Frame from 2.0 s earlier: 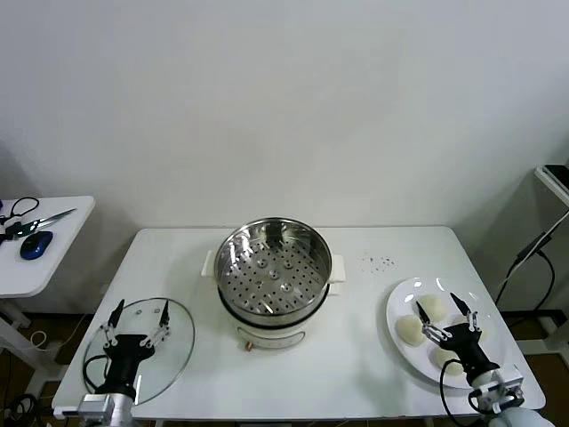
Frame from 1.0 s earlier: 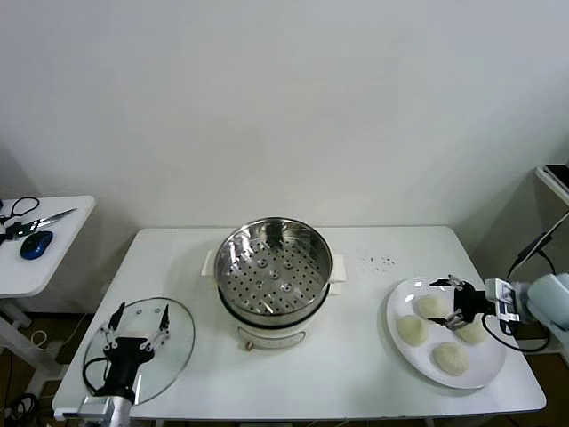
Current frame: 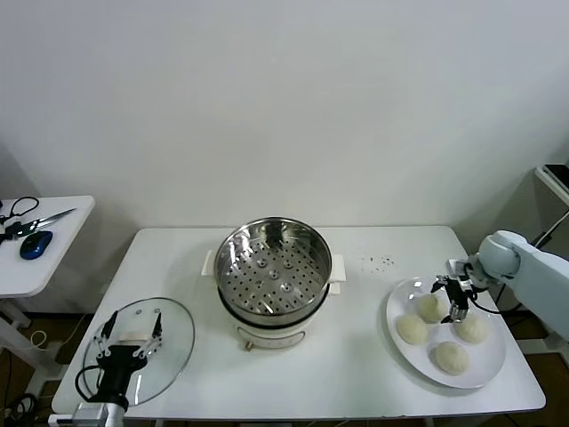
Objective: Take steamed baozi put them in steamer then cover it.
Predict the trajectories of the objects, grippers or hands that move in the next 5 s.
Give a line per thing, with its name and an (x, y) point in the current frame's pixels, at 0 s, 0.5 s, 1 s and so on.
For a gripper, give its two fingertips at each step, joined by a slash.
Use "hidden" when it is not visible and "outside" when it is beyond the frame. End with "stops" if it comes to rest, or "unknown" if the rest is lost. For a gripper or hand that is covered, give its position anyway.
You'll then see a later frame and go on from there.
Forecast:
white baozi: (431, 308) (429, 306) (426, 294) (393, 237) (326, 210) (284, 230) (275, 249) stops
robot's left gripper: (117, 310)/(159, 311) (116, 311)/(158, 313) (116, 313)/(158, 315) (120, 314)/(162, 316) (124, 315)/(166, 316) (120, 318)/(162, 320) (117, 322)/(159, 323) (115, 320)/(157, 321) (120, 321)/(162, 322) stops
robot's right gripper: (431, 295)/(440, 325) (428, 297)/(436, 320) (421, 278)/(430, 300) (371, 213)/(389, 232) (295, 206)/(321, 215) (266, 238)/(292, 241) (263, 251)/(290, 254) (269, 236)/(301, 242) (335, 216)/(359, 243) (396, 277)/(410, 310) (415, 309)/(426, 342)

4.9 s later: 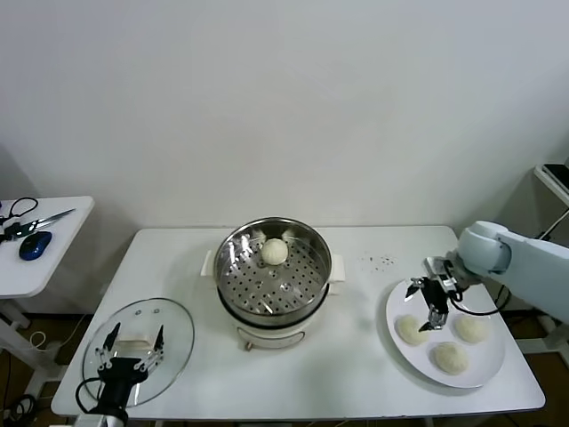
white baozi: (412, 329) (412, 329) (412, 329) (409, 317) (395, 270) (337, 221) (276, 242) (257, 258) (247, 273) (244, 280) (244, 280)
robot's left gripper: (120, 323)/(162, 324) (120, 325)/(162, 327) (122, 326)/(163, 328) (124, 328)/(165, 330) (130, 328)/(171, 331) (134, 322)/(175, 325) (133, 324)/(173, 327) stops
robot's right gripper: (413, 306)/(424, 339) (414, 316)/(423, 349) (412, 317)/(420, 348) (412, 308)/(419, 334) (390, 239)/(396, 265) (315, 205)/(321, 232) (264, 236)/(271, 262) (248, 261)/(253, 286) (248, 261)/(254, 292) (293, 236)/(301, 268) (384, 259)/(396, 293)

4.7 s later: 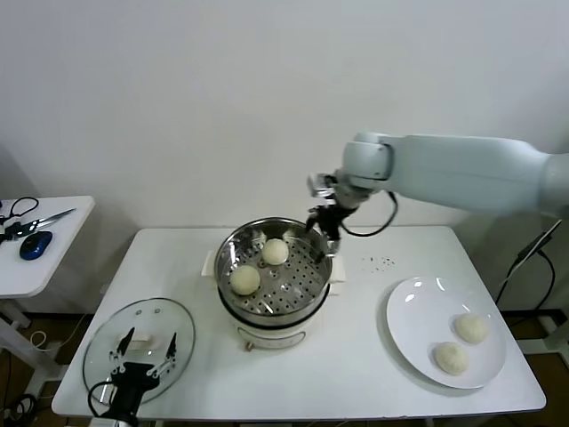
white baozi: (451, 358) (451, 358) (451, 358) (451, 358) (451, 355) (434, 321) (381, 260) (321, 248) (287, 284) (279, 296) (279, 297)
robot's left gripper: (134, 327)/(175, 331) (130, 330)/(171, 335) (130, 335)/(171, 339) (129, 341)/(170, 344) (130, 342)/(171, 346) (131, 344)/(172, 348) (132, 344)/(172, 348) (131, 342)/(172, 347) (129, 343)/(170, 347) (133, 339)/(173, 344) (133, 340)/(174, 345)
robot's right gripper: (331, 237)/(341, 269) (408, 282)/(420, 317) (436, 331)/(452, 367) (447, 343)/(463, 379) (447, 344)/(461, 374) (427, 306)/(446, 333) (358, 230)/(386, 246) (288, 252)/(320, 256) (266, 291)/(297, 289) (262, 298)/(298, 296) (270, 263)/(306, 269)

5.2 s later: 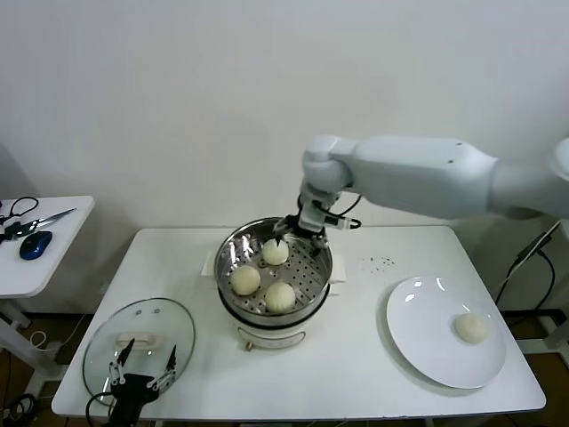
white baozi: (470, 327) (470, 327) (470, 327) (470, 327) (472, 328) (470, 326) (453, 300) (403, 252) (339, 232) (307, 248) (298, 267)
robot's left gripper: (135, 338)/(175, 344) (140, 335)/(180, 342) (138, 341)/(178, 348) (139, 345)/(179, 352) (141, 346)/(180, 353) (141, 347)/(181, 354) (141, 348)/(181, 356) (151, 340)/(190, 348) (168, 329)/(206, 339) stops
robot's right gripper: (290, 235)/(321, 253) (391, 240)/(407, 271) (446, 292)/(458, 325) (470, 313)/(483, 347) (472, 315)/(484, 348) (469, 316)/(480, 345) (458, 302)/(467, 328) (401, 233)/(407, 258) (332, 217)/(337, 242) (302, 241)/(308, 265) (300, 256)/(308, 280)

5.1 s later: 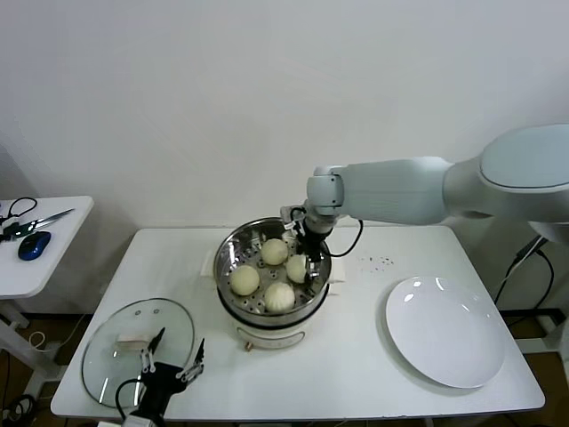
glass lid with white handle: (139, 352) (139, 352) (139, 352) (139, 352) (139, 352) (139, 352) (139, 352) (139, 352) (139, 352) (135, 349) (122, 339)
robot's left gripper: (165, 327)/(203, 337) (164, 325)/(203, 335) (155, 324)/(194, 332) (138, 315)/(180, 322) (119, 301)/(159, 316) (135, 303)/(151, 327) (137, 320)/(144, 344) (128, 314)/(135, 337) (132, 309)/(138, 326) (138, 315)/(140, 320) (127, 306)/(128, 308)
robot's right gripper: (300, 256)/(308, 282) (300, 248)/(309, 278) (301, 213)/(305, 246) (324, 193)/(308, 223) (370, 202)/(343, 223) (410, 234)/(380, 247) (425, 254)/(394, 265) (430, 267)/(399, 278) (431, 275)/(401, 286) stops

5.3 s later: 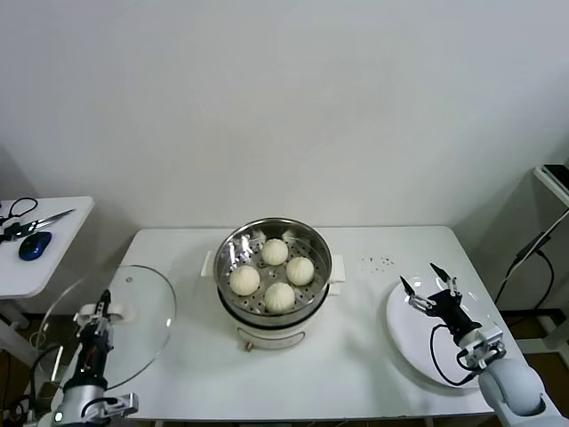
glass lid with white handle: (107, 327) (158, 298) (210, 269) (253, 254) (272, 260) (272, 265) stops
robot's left gripper: (109, 291)/(111, 293) (130, 242)/(132, 245) (202, 218)/(203, 221) (258, 221)/(259, 224) (273, 224)/(273, 226) (275, 229)/(275, 232) (275, 231)/(275, 233) (271, 228)/(273, 241) (252, 226)/(261, 253) (173, 241)/(201, 263) (130, 287)/(171, 293)
robot's right gripper: (431, 269)/(401, 282) (427, 268)/(398, 281) (431, 270)/(401, 284) (442, 274)/(411, 287) (447, 275)/(416, 287) (447, 275)/(417, 287) (447, 275)/(417, 288) (448, 275)/(418, 287) (447, 275)/(417, 287) (447, 278)/(416, 289) (442, 284)/(411, 295)

